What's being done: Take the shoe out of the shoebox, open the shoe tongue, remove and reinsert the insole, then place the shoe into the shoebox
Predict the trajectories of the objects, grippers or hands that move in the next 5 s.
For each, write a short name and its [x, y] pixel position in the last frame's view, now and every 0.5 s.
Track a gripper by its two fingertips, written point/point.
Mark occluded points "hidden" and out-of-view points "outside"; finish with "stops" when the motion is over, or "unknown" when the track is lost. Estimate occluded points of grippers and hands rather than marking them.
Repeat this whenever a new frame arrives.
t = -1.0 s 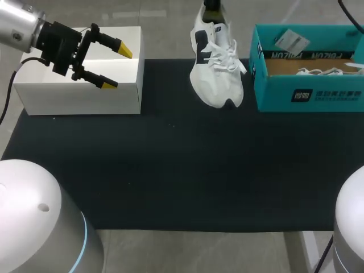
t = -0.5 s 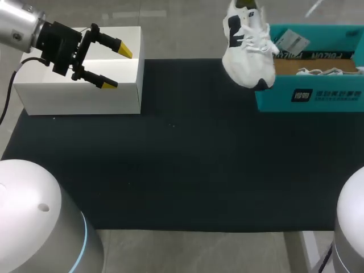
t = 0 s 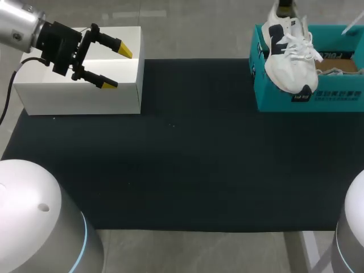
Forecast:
white sneaker: [290, 48] [304, 48] [311, 46] [324, 41] [337, 35] [349, 33] [351, 33] [343, 28] [335, 24] [330, 22] [324, 19]
robot's right gripper: [285, 12]/[286, 8] [295, 15]/[295, 11] [297, 14]/[297, 11] [320, 5]/[320, 1] [339, 3]/[340, 0] [352, 5]/[353, 2] [360, 6]/[361, 3] outside outside outside outside

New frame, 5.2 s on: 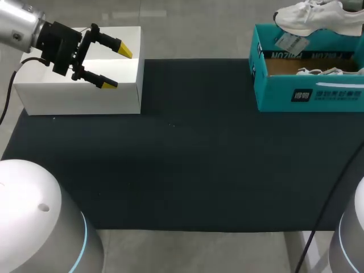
white sneaker: [322, 18] [319, 30] [318, 39] [318, 39] [318, 41] [315, 49] [314, 60] stops
robot's left gripper: [131, 58]/[118, 85] [131, 58]/[118, 85] [131, 58]/[118, 85] [131, 58]/[118, 85] [131, 58]/[118, 85] [131, 58]/[118, 85] [131, 58]/[118, 84] [131, 58]/[118, 85] [131, 58]/[118, 84] [131, 58]/[118, 85] [139, 46]/[125, 75]
robot's right gripper: outside [363, 29]/outside [359, 35]/[363, 35] [360, 34]/[363, 34] [360, 35]/[363, 35] [354, 46]/[358, 46] [353, 60]/[357, 61] [344, 60]/[359, 61] [338, 38]/outside [335, 28]/[362, 29] [335, 30]/[362, 29]

